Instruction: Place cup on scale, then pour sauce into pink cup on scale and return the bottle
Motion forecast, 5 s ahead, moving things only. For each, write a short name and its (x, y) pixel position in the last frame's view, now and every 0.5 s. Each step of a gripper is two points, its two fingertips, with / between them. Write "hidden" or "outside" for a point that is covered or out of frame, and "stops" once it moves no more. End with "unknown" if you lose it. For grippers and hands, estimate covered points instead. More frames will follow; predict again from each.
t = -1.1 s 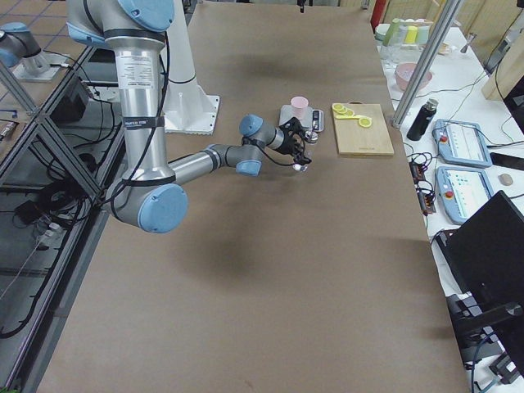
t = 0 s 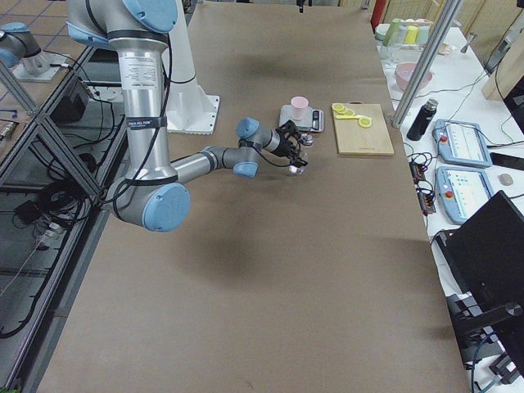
robot's right gripper: (301, 155)/(307, 165) (300, 157)/(305, 167) (299, 157)/(305, 167) (298, 154)/(305, 166) (295, 153)/(303, 168) (291, 160)/(299, 175) (291, 159)/(298, 176) (289, 160)/(296, 177) (283, 163)/(290, 180) (280, 167)/(287, 184) (288, 173)/(294, 192)

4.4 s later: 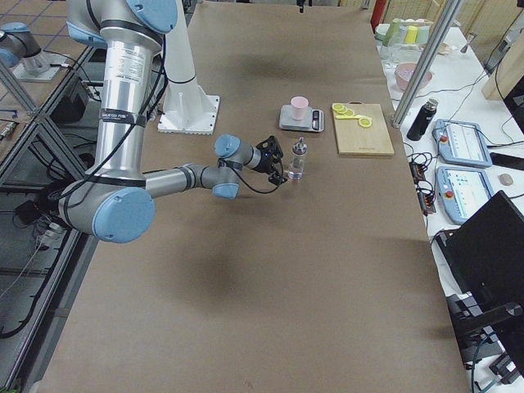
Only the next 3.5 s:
robot's left gripper: (305, 16)/(298, 22) (305, 15)/(298, 21) (305, 10)/(298, 16) (303, 7)/(297, 13) (300, 6)/(295, 12) (297, 4)/(293, 10) (292, 5)/(289, 11) (291, 6)/(288, 11)
robot's right gripper: (279, 164)/(286, 181) (286, 172)/(292, 191) (295, 181)/(301, 200) (306, 199)/(310, 222) (313, 216)/(315, 241) (309, 228)/(311, 253) (304, 231)/(306, 257) (298, 226)/(297, 252)

